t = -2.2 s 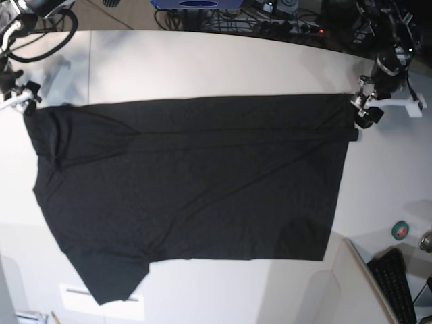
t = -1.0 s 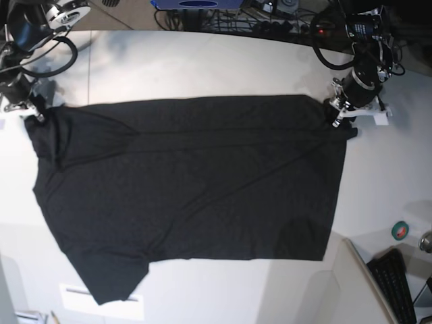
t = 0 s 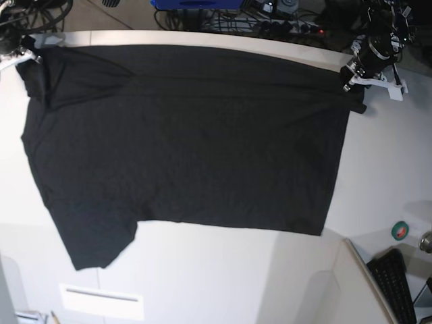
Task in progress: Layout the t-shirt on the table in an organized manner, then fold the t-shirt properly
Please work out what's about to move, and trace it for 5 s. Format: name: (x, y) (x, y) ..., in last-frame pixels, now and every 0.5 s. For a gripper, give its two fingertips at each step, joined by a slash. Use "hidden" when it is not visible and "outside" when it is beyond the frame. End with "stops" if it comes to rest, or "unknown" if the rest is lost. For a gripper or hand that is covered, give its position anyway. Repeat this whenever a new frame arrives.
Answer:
black t-shirt: (179, 140) (180, 136) (180, 136) (180, 136) (178, 130) (180, 129) stops
robot's left gripper: (350, 90)/(349, 91) (379, 83)/(362, 104) (406, 91)/(390, 115) (407, 91)/(391, 116) (406, 91)/(390, 116) (406, 91)/(390, 116) (406, 91)/(390, 116) (406, 92)/(390, 117) (378, 156)/(354, 176) (339, 181)/(313, 199) (326, 181)/(326, 182)
robot's right gripper: (29, 64)/(29, 64) (18, 68)/(8, 60) (26, 160)/(14, 156) (27, 158)/(27, 158) (8, 139)/(8, 139) (25, 152)/(0, 144) (36, 174)/(19, 161) (41, 166)/(33, 160) (29, 167)/(29, 167) (37, 179)/(37, 179) (37, 178)/(36, 178)

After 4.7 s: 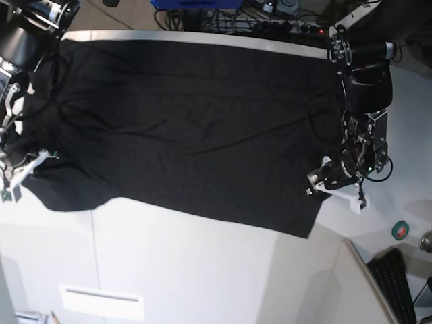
black t-shirt: (182, 128) (182, 127) (180, 122) (179, 117) (178, 115) (178, 115) (178, 116) (184, 130) (182, 131) (181, 132) (180, 129)
robot's left gripper: (333, 182)/(313, 194) (328, 175)/(328, 176) (339, 147)/(338, 147) (370, 132)/(346, 150) (346, 170)/(320, 185) (339, 170)/(314, 180) (328, 171)/(327, 171) (335, 222)/(334, 223) (340, 253)/(338, 253) (331, 245)/(330, 245) (337, 209)/(336, 209)
robot's right gripper: (37, 178)/(36, 178) (37, 178)/(37, 178) (37, 179)/(37, 179) (37, 179)/(36, 179) (37, 184)/(37, 184) (37, 184)/(37, 184) (43, 180)/(42, 180) (33, 210)/(32, 210) (30, 226)/(30, 226) (25, 216)/(25, 216) (26, 183)/(26, 183)

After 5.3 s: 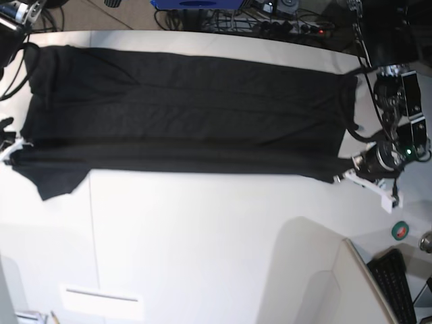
black t-shirt: (180, 117) (182, 111) (183, 110) (184, 109) (184, 109) (185, 109) (185, 109) (186, 108) (186, 108) (184, 113) (184, 113)
robot's left gripper: (355, 181)/(354, 181) (358, 162)/(357, 163) (360, 148)/(359, 148) (379, 140)/(345, 154) (409, 129)/(382, 154) (408, 130)/(379, 150) (403, 122)/(375, 143) (403, 123)/(375, 144) (362, 139)/(343, 149) (315, 144)/(315, 144) (379, 114)/(352, 129)
robot's right gripper: (12, 167)/(12, 167) (19, 133)/(19, 133) (25, 115)/(24, 115) (16, 122)/outside (42, 171)/(26, 167) (30, 171)/(30, 171) (23, 158)/(22, 158) (45, 113)/(45, 113) (42, 129)/(42, 129) (49, 125)/(49, 125) (31, 134)/(31, 134)

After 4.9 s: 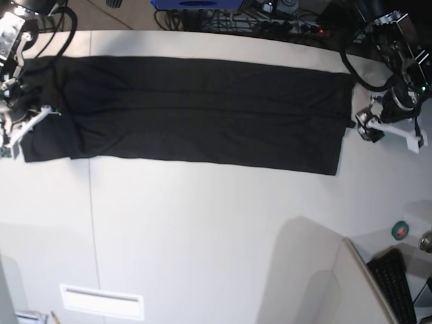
black t-shirt: (184, 113) (184, 113) (184, 113) (211, 111) (203, 110) (189, 109) (176, 109) (174, 109) stops
robot's left gripper: (385, 123)/(362, 138) (350, 124)/(324, 136) (339, 128)/(336, 130) (375, 132)/(373, 132) (349, 138)/(347, 138) (279, 132)/(277, 132) (226, 134)/(224, 133) (223, 135)/(221, 134) (212, 141)/(174, 127) (275, 129)/(275, 129) (254, 124)/(253, 124)

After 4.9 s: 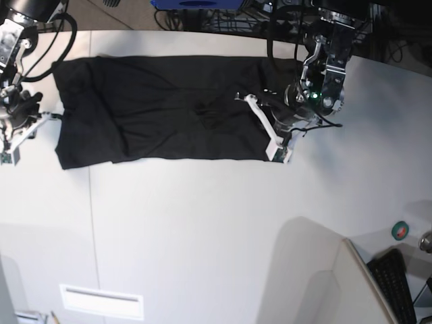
robot's left gripper: (256, 124)/(256, 124) (225, 98)/(224, 98) (191, 90)/(191, 90) (254, 100)/(254, 100) (238, 123)/(238, 123) (215, 152)/(215, 151) (230, 133)/(230, 133) (222, 130)/(222, 130) (208, 156)/(208, 156) (319, 137)/(318, 137) (303, 127)/(303, 127)
robot's right gripper: (31, 140)/(31, 140) (31, 140)/(31, 140) (31, 140)/(31, 140) (31, 140)/(31, 140) (31, 140)/(31, 140) (31, 140)/(31, 140) (31, 140)/(31, 140) (31, 140)/(31, 140) (31, 141)/(31, 141) (35, 143)/(21, 133) (71, 119)/(57, 115)

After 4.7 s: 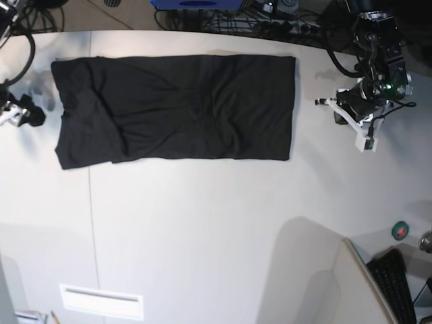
black t-shirt: (173, 109) (171, 110) (169, 111) (165, 112) (165, 116) (184, 113) (196, 112) stops
robot's left gripper: (333, 123)/(333, 123) (285, 136)/(285, 136) (257, 152)/(257, 152) (281, 133)/(281, 133) (280, 122)/(280, 122) (246, 124)/(245, 124) (247, 124)/(247, 124) (247, 124)/(247, 124) (248, 124)/(248, 124) (284, 121)/(284, 121) (367, 106)/(367, 106)
robot's right gripper: (40, 127)/(28, 119) (79, 120)/(65, 116) (86, 122)/(73, 117) (82, 125)/(81, 124) (66, 150)/(64, 150) (139, 138)/(136, 139) (197, 133)/(194, 134) (213, 131)/(210, 133) (224, 127)/(221, 129) (228, 127)/(225, 128) (243, 120)/(223, 128)

